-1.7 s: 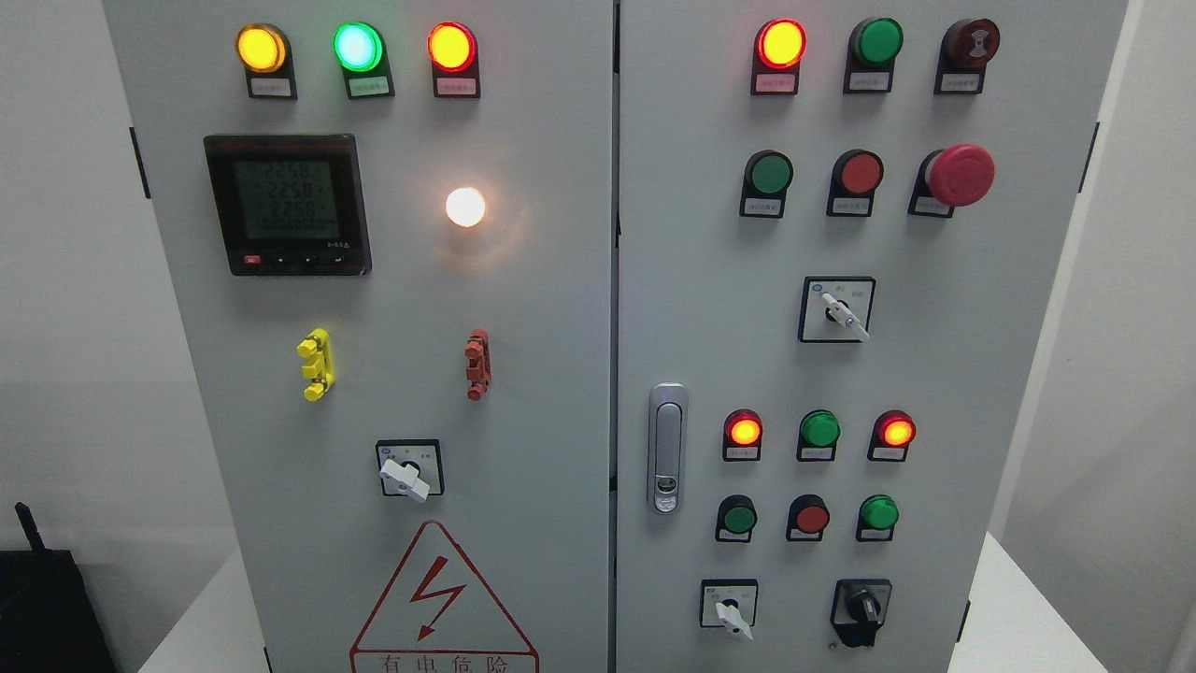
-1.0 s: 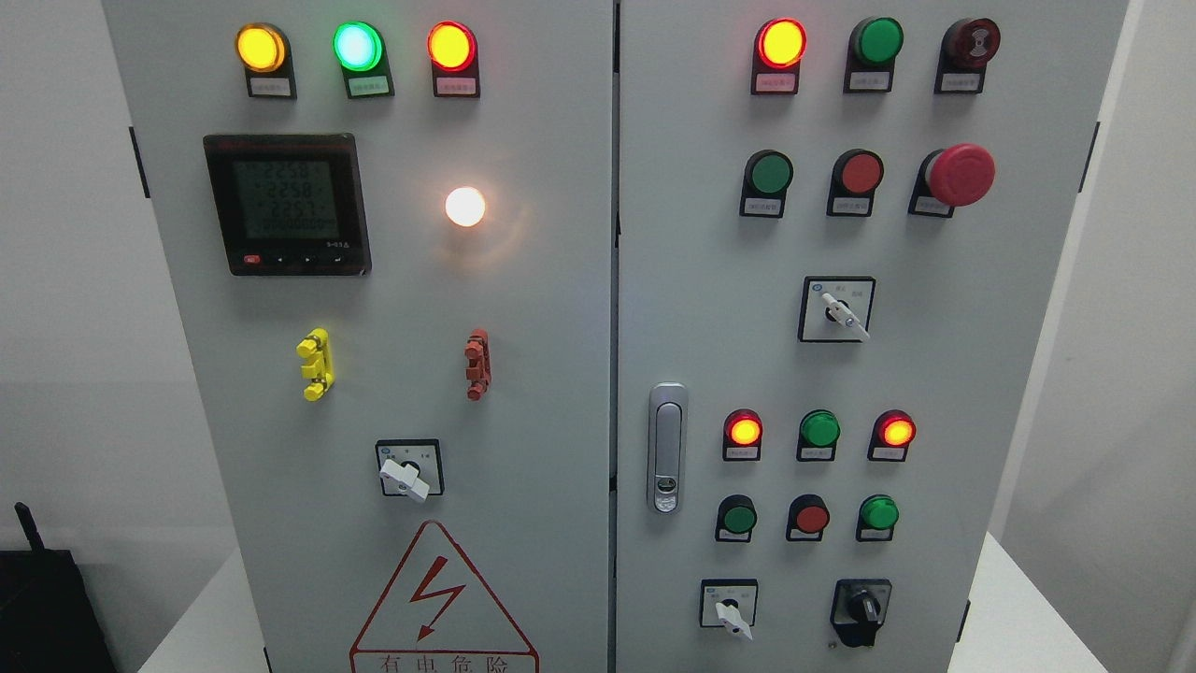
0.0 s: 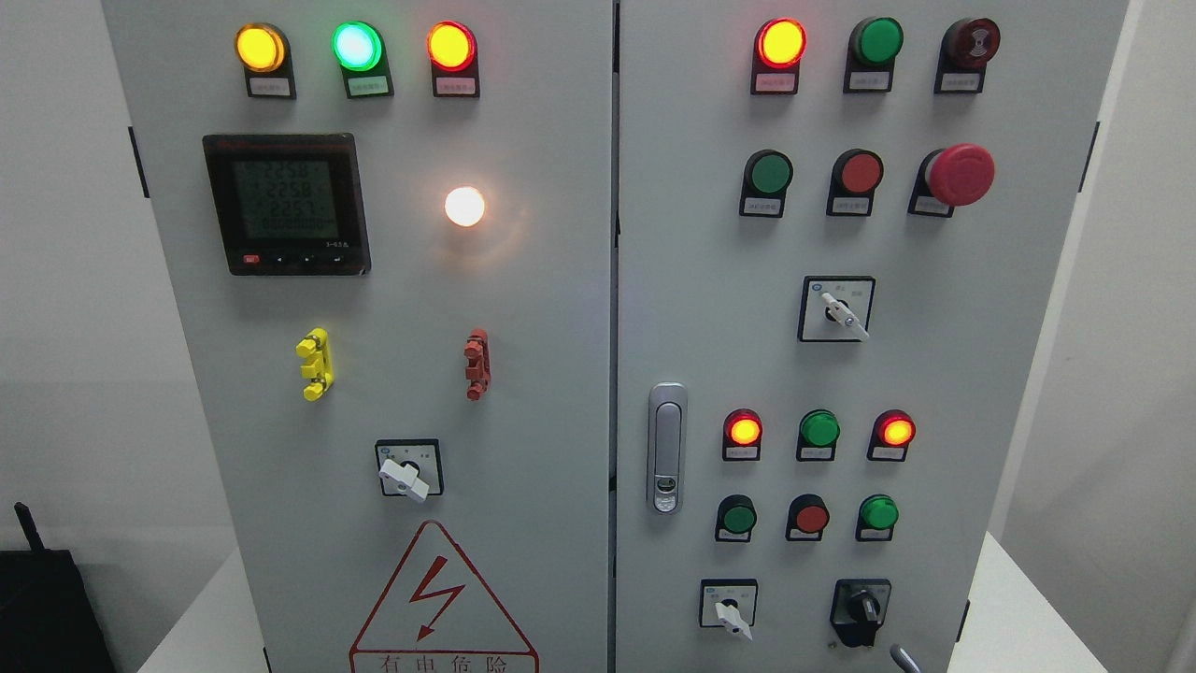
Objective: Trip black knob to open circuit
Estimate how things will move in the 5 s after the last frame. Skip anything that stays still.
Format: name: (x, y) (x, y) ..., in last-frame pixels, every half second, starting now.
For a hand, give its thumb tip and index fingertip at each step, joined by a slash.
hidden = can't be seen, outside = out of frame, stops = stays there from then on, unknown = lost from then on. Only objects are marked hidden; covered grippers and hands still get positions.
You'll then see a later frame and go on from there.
robot hand: (895, 671)/(895, 649) (893, 671)/(893, 641) (889, 671)/(889, 638) (884, 671)/(884, 637) (878, 671)/(878, 636) (875, 671)/(875, 636) (870, 671)/(870, 636) (866, 671)/(866, 636) stops

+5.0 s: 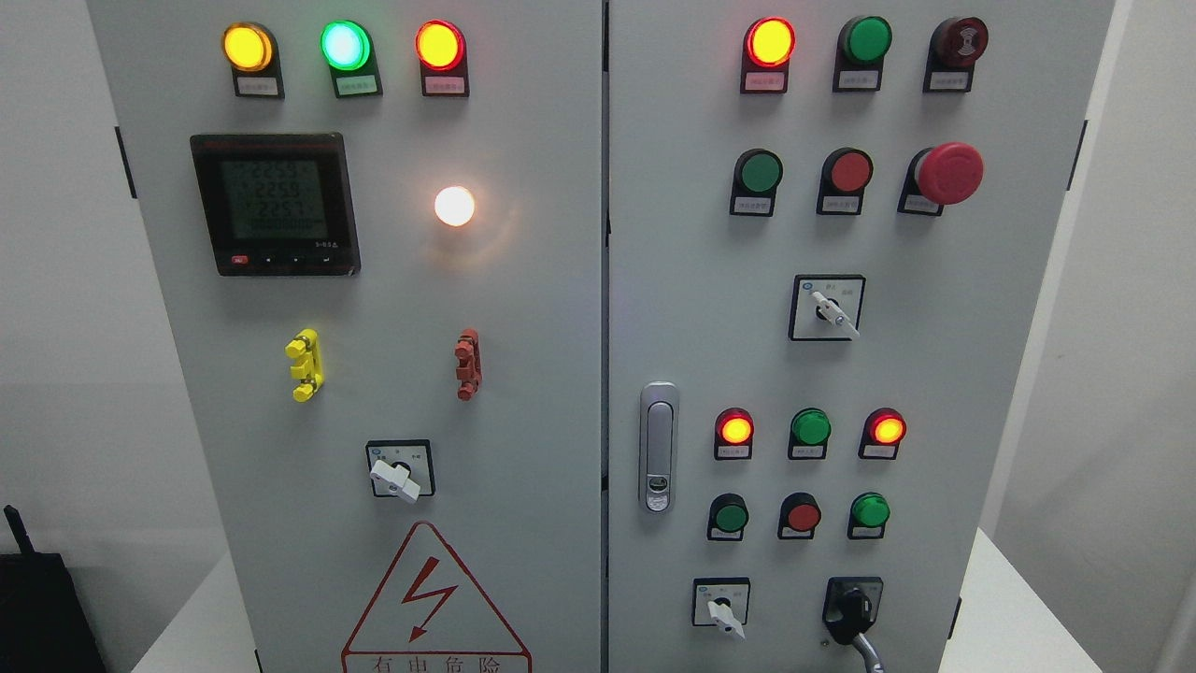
robot hand: (858, 671)/(858, 637) (856, 671)/(856, 637) (856, 671)/(856, 637) (858, 671)/(858, 637) (862, 671)/(862, 637) (867, 671)/(867, 636) (873, 671)/(873, 633) (878, 671)/(878, 632) (883, 671)/(883, 633) (890, 671)/(890, 641) (899, 671)/(899, 656)

